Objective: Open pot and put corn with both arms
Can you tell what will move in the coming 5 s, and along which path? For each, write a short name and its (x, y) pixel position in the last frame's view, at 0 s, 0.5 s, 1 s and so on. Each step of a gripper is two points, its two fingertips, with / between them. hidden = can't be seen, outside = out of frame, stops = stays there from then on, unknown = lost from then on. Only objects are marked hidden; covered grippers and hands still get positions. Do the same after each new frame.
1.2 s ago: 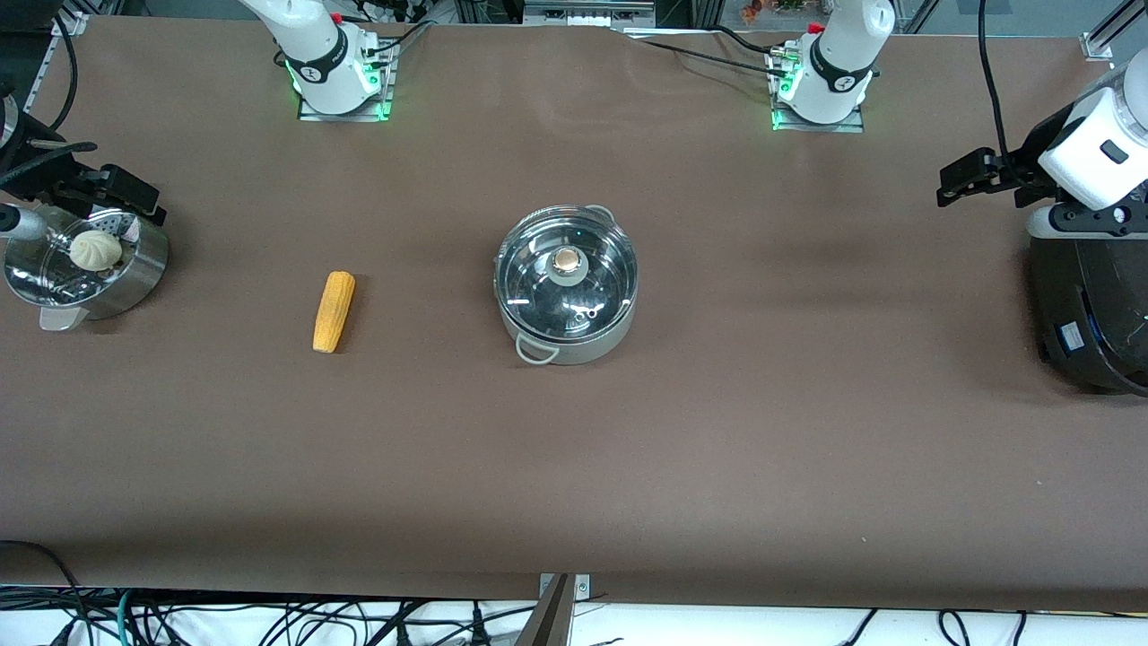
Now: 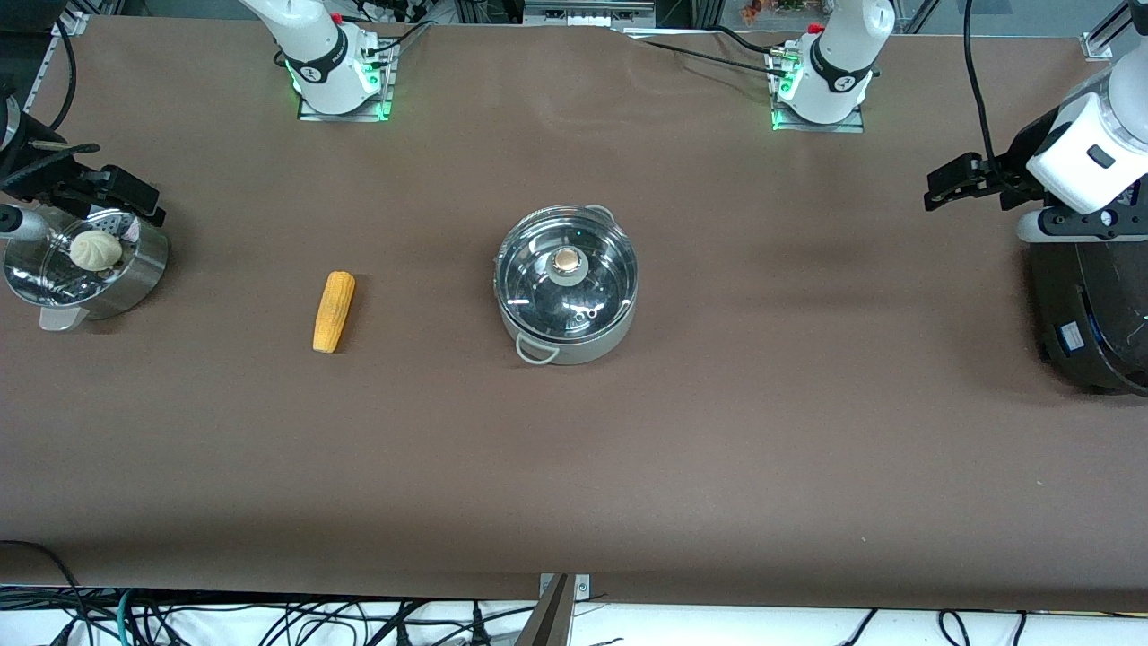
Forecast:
robot's left gripper: (928, 203)/(998, 202) (926, 202)/(996, 202) (910, 202)/(979, 202) (747, 247)/(809, 241) (600, 243)/(658, 235) (536, 276)/(588, 264) (534, 277)/(586, 266) (545, 264)/(596, 255) (547, 263)/(597, 255) (553, 261)/(581, 257) (554, 262)/(582, 258)
robot's right gripper: (92, 215)/(160, 221) (92, 215)/(160, 221) (107, 221)/(174, 227) (218, 281)/(274, 289) (306, 319)/(353, 328) (324, 317)/(351, 322) (320, 325)/(341, 329) (310, 332)/(327, 335) (316, 332)/(333, 335) stops

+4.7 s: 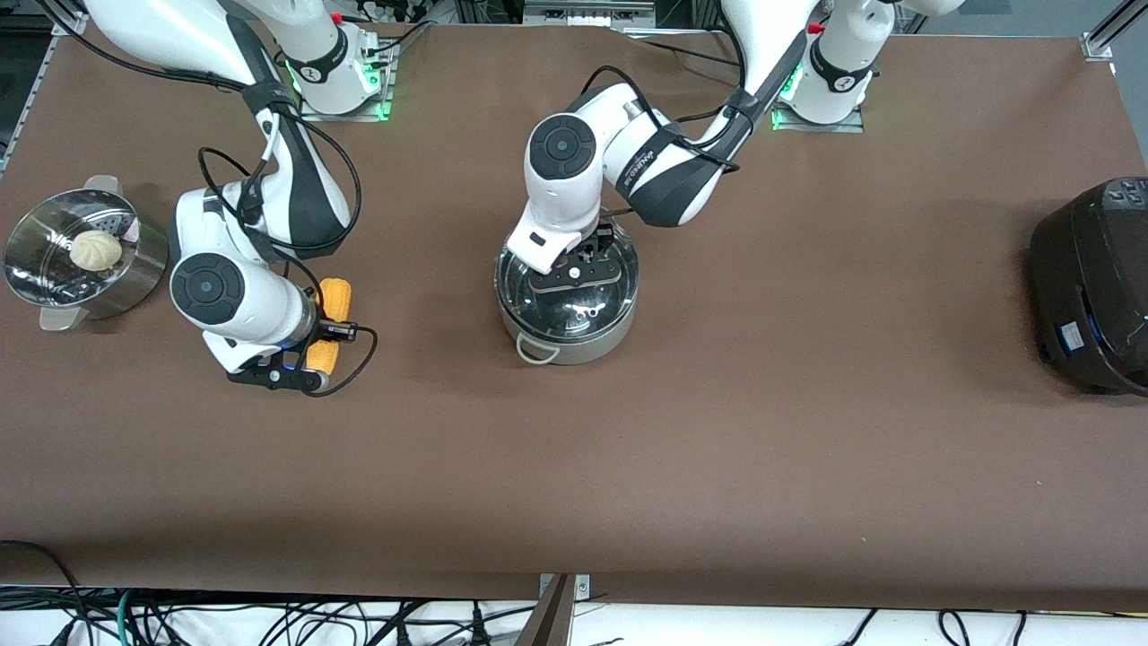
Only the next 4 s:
yellow corn cob: (328, 327) (338, 326) (391, 312) (504, 283) (567, 279) (587, 290) stops
glass pot lid with knob: (567, 273) (589, 279) (740, 292) (803, 305) (822, 309) stops
robot's left gripper: (553, 261)/(580, 257) (571, 265)/(601, 260) (742, 280)/(774, 280) (836, 308)/(863, 312) (813, 298)/(837, 302) (815, 303)/(856, 309) (899, 240)/(964, 247) (962, 195)/(1035, 195) (953, 195)/(1025, 193)
robot's right gripper: (321, 334)/(339, 336) (328, 333)/(346, 335) (386, 319)/(403, 320) (519, 275)/(536, 274) (560, 288)/(578, 287) (555, 292)/(603, 290) (469, 305)/(525, 306) (313, 310)/(377, 318) (105, 248)/(178, 252)

